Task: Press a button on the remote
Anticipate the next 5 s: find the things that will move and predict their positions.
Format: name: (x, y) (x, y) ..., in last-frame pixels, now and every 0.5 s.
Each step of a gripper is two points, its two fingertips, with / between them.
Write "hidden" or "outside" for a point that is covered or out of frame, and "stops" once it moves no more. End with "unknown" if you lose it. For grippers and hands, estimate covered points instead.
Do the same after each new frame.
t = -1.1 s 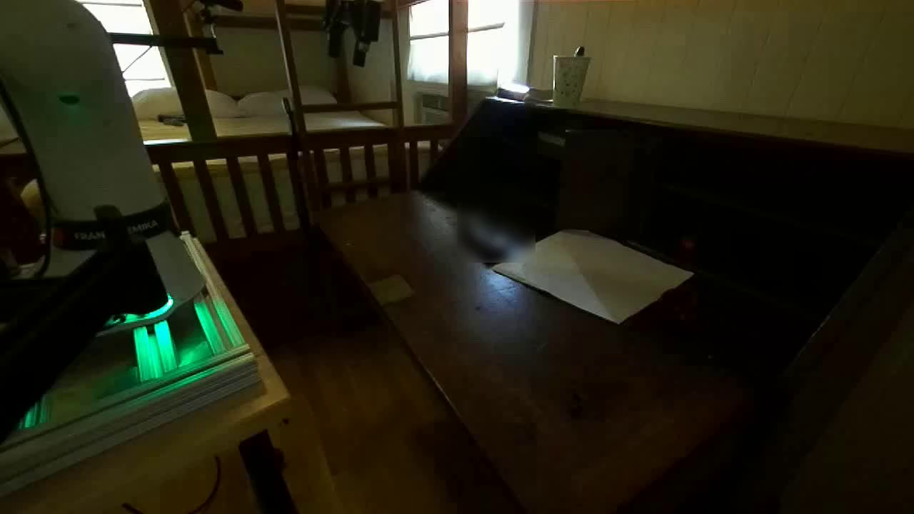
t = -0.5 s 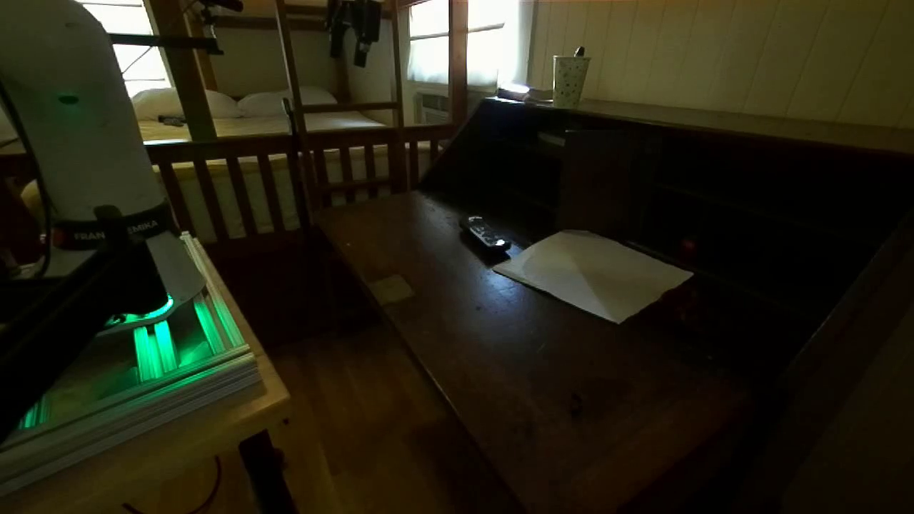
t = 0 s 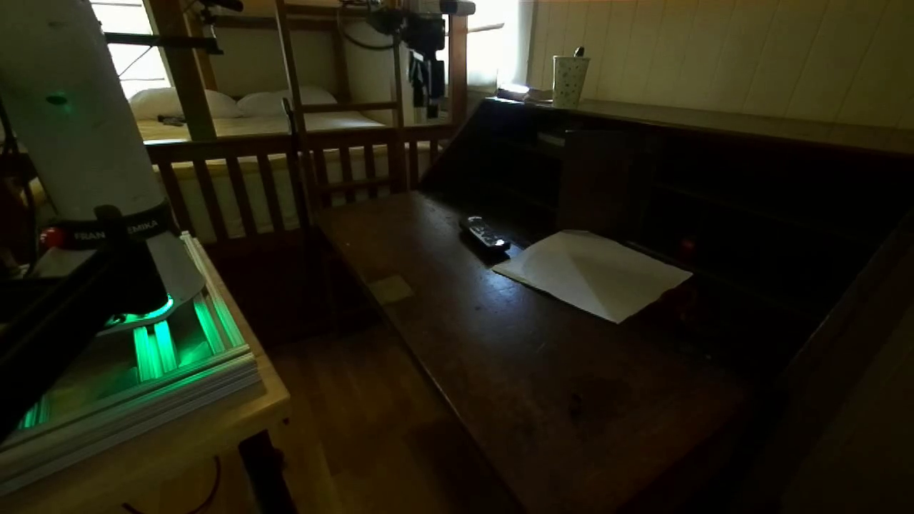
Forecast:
black robot gripper: (418, 109)/(433, 117) (462, 149)/(479, 158) (470, 161)/(493, 170) (469, 190)/(487, 198) (484, 216)/(491, 218) (490, 227)/(495, 228) (488, 238)/(494, 240) (488, 241)/(494, 243) (488, 236)/(494, 237) (488, 214)/(494, 216) (488, 193)/(494, 194)

